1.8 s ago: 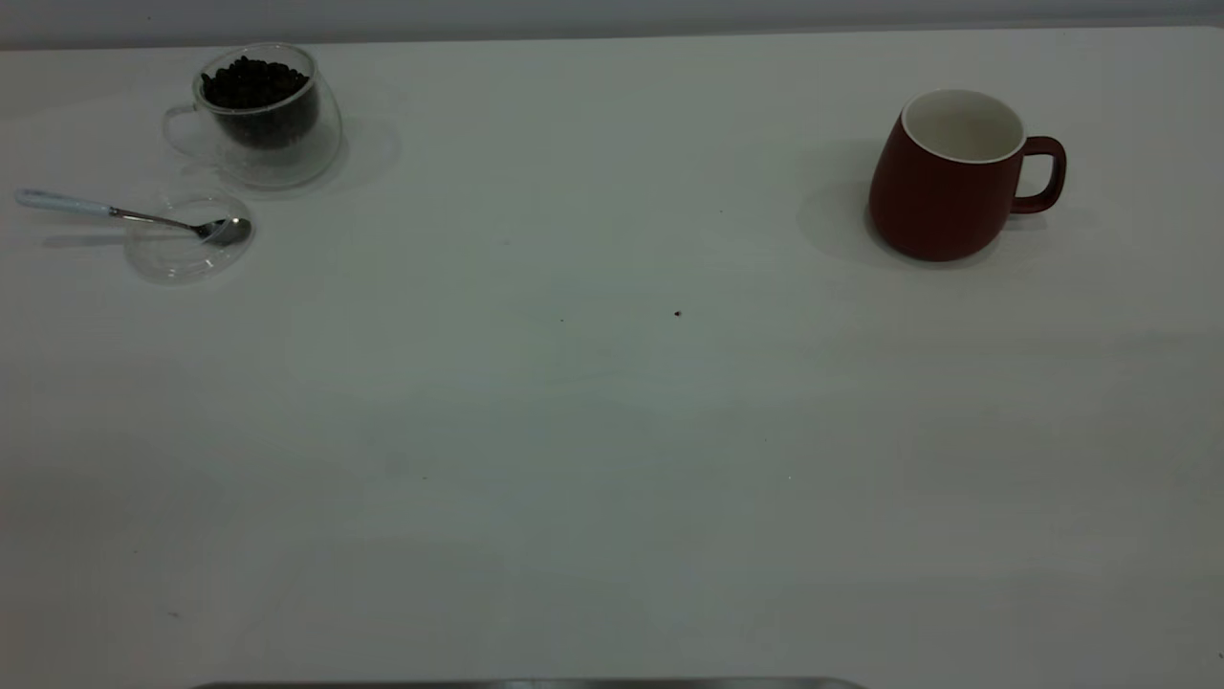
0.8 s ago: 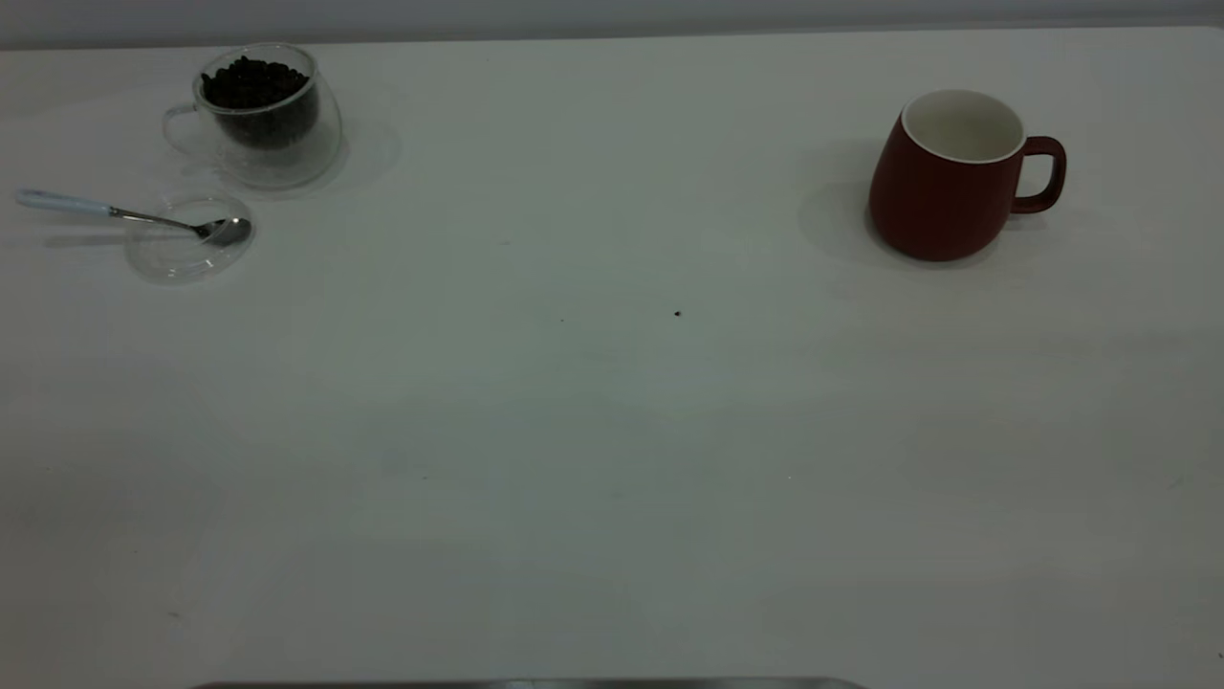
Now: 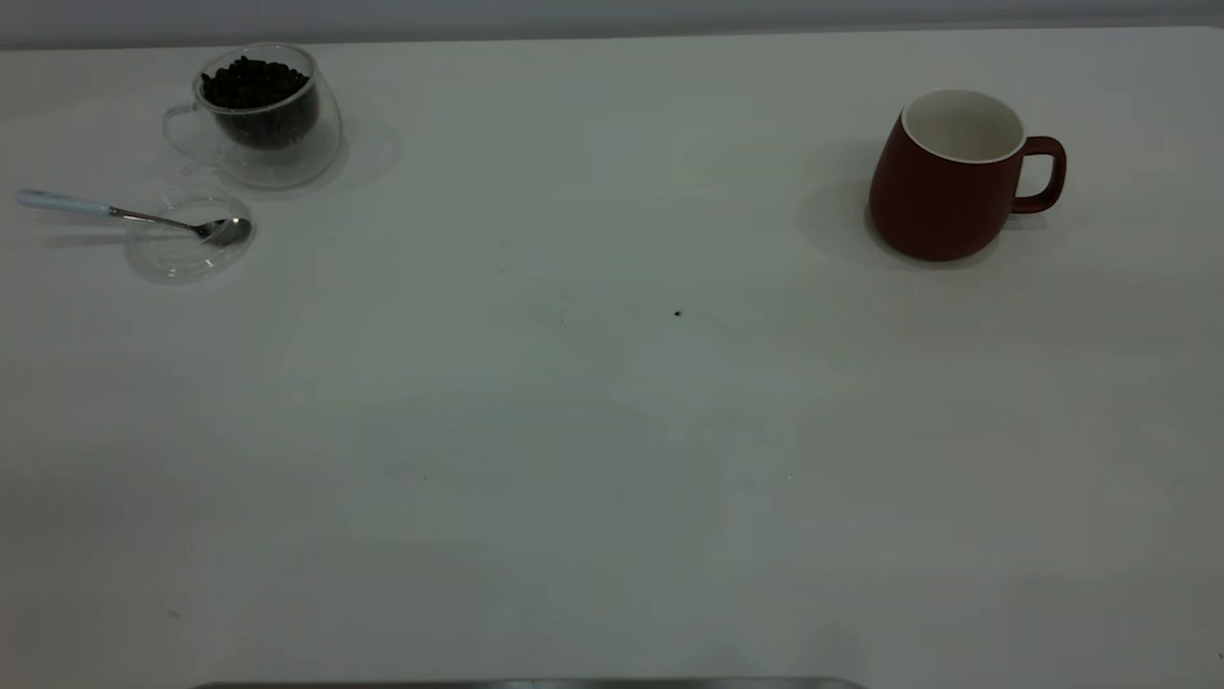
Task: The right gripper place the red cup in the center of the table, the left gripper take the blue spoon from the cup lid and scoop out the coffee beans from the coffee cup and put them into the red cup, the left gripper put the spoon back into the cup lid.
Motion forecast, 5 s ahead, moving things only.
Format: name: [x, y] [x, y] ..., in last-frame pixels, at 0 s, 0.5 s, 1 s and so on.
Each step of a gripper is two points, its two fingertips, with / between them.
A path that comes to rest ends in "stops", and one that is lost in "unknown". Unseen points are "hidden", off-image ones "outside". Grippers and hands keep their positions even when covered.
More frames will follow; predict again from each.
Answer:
red cup: [956, 174] [956, 174] [956, 174] [956, 174] [956, 174] [950, 174] [833, 186] [698, 220] [658, 222] stops
robot's right gripper: outside outside outside [1142, 179]/[1174, 115] [1093, 184]/[1115, 122] [1045, 174]/[1062, 112] [912, 193]/[916, 127] [768, 231]/[760, 160] [754, 99]/[779, 30] outside outside

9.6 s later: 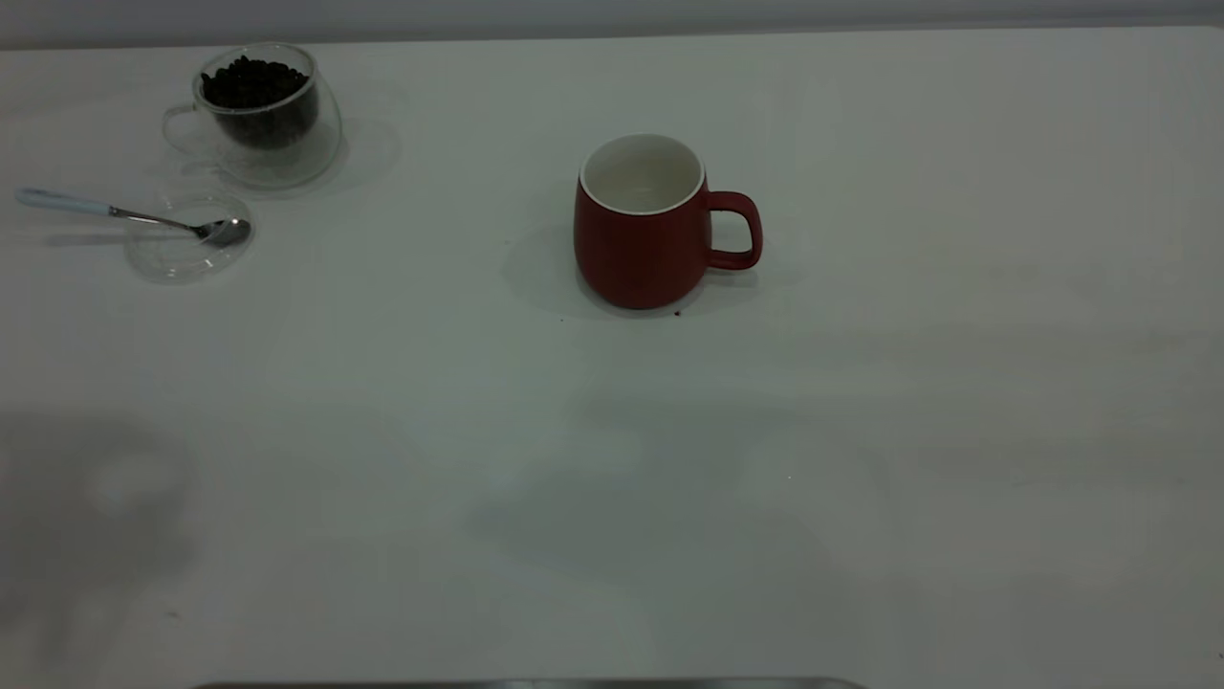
blue-handled spoon: [136, 216] [136, 216] [136, 216] [136, 216] [136, 216] [138, 214] [150, 209] [157, 187] [131, 160] [119, 125] [121, 94]
robot's left gripper: outside outside outside outside outside [40, 223]/[62, 193] [66, 199]/[83, 171] [72, 172]/[78, 161] [37, 132]/[43, 122] [25, 75]/[31, 64] outside

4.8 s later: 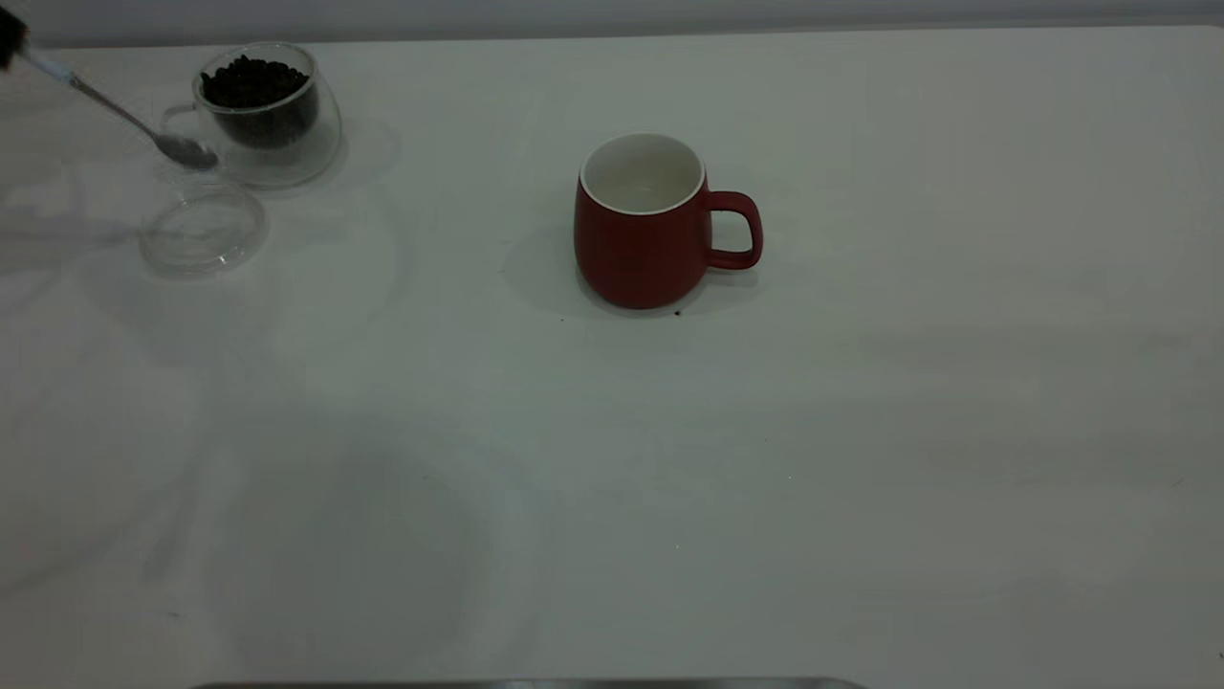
blue-handled spoon: [113, 107] [130, 79] [147, 51] [164, 22] [174, 49] [177, 63] [160, 60] [158, 54] [150, 49] [131, 46] [119, 34]
spoonful of coffee beans: [258, 84] [258, 84] [258, 84] [258, 84] [262, 84] [261, 83] [250, 78] [249, 74] [242, 68] [226, 61] [215, 47]
robot's left gripper: [5, 53]/[12, 41] outside outside outside [100, 30]/[105, 26] [93, 47]/[97, 38] [79, 49]/[83, 37] [85, 45]/[87, 31] [48, 42]/[50, 28] [21, 37]/[20, 22] [18, 15]/outside

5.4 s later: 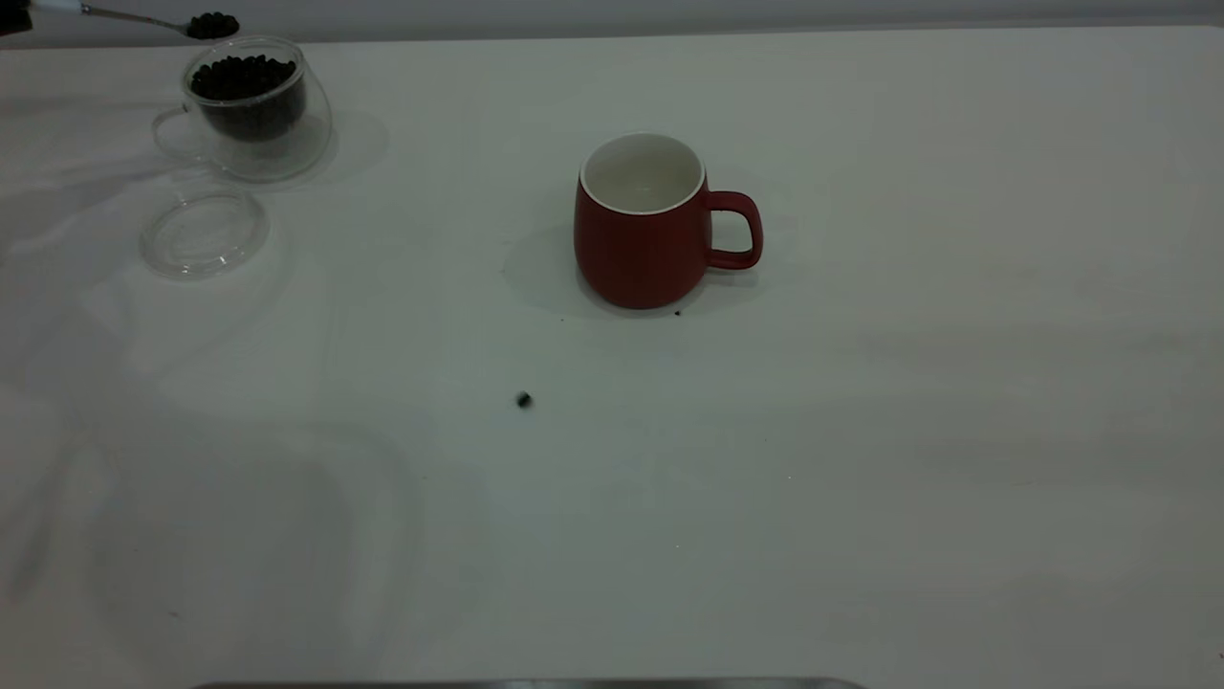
blue-handled spoon: [115, 15] [201, 30] [306, 31] [403, 29] [489, 43] [539, 55] [547, 72] [563, 83] [574, 81] [538, 25] [420, 20]
spoonful of coffee beans: [212, 25] [295, 47] [398, 56] [493, 57] [573, 73] [623, 89] [630, 114] hidden hidden hidden hidden
robot's left gripper: [17, 11]/outside [109, 21]/[109, 6] [219, 17]/[219, 3] [323, 13]/outside [405, 19]/[408, 4] [455, 27]/[458, 13] [467, 42]/[470, 30] [497, 45]/[500, 39] [504, 44]/[506, 40] outside outside

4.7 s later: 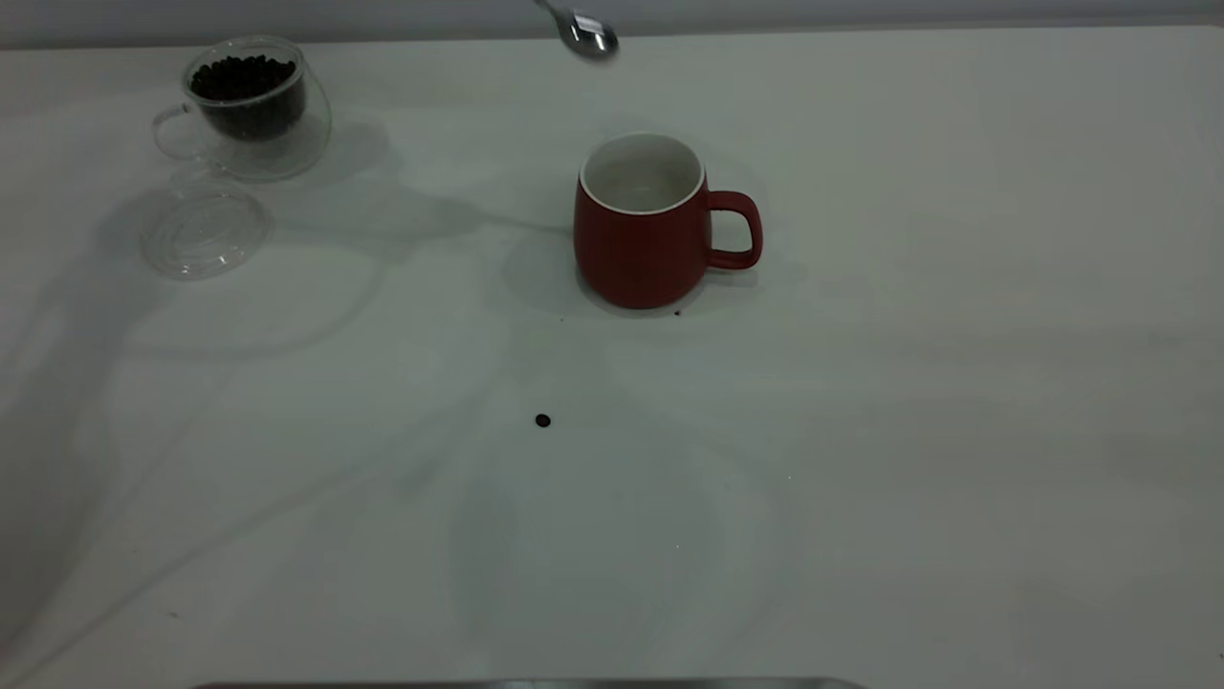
blue-handled spoon: [522, 0] [341, 35] [159, 70] [74, 128] [109, 189] [123, 207] [132, 217] [141, 227] stops
robot's left gripper: outside outside outside outside [5, 184]/[7, 171] [29, 210]/[30, 197] [56, 232]/[56, 218] [59, 248]/[58, 191] [31, 272]/[43, 209] outside outside

